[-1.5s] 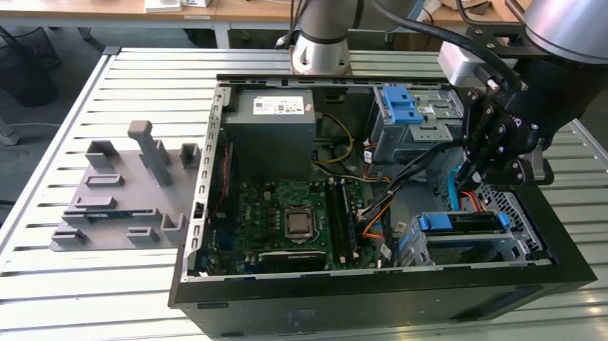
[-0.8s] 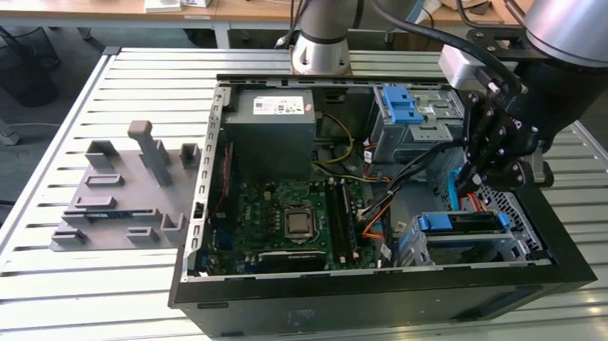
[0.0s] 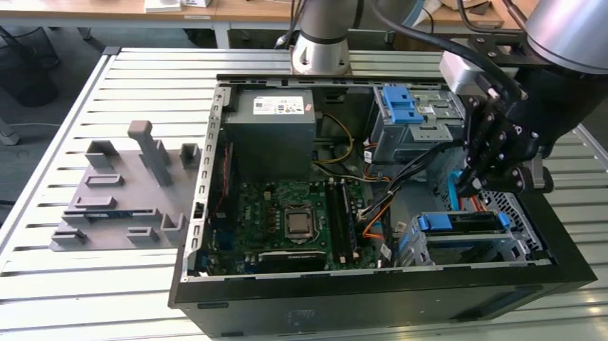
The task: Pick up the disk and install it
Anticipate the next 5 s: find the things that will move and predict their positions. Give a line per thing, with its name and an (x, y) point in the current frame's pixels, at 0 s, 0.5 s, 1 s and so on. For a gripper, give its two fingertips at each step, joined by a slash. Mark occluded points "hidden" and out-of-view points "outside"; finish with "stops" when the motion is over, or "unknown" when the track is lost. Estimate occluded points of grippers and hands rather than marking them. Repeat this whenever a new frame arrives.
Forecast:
gripper: (466, 186)/(468, 190) (468, 192)/(469, 196) (467, 195)/(469, 200) (466, 197)/(468, 201) (466, 197)/(468, 201) (465, 199)/(467, 203) (465, 202)/(466, 206) stops

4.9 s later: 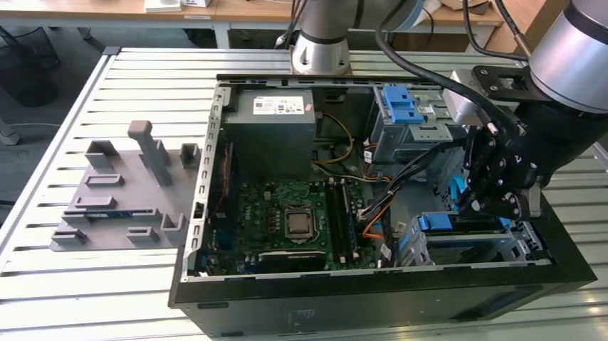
gripper: (466, 207)/(467, 211) (466, 207)/(467, 211) (466, 208)/(468, 212) (466, 208)/(468, 212) (466, 208)/(468, 212) (466, 208)/(468, 212) (468, 206)/(470, 210) (470, 203)/(472, 208) (469, 200)/(473, 209) (466, 193)/(469, 203) (465, 191)/(468, 201)

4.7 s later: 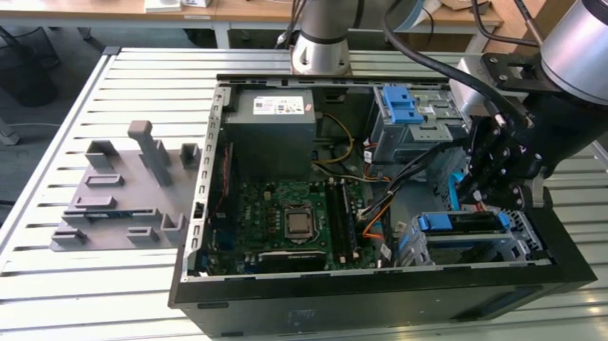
gripper: (465, 191)/(469, 201) (465, 191)/(468, 201) (466, 194)/(468, 198) (467, 195)/(468, 200) (468, 201)/(470, 205) (467, 203)/(468, 207) (466, 205)/(468, 209) (466, 206)/(468, 210) stops

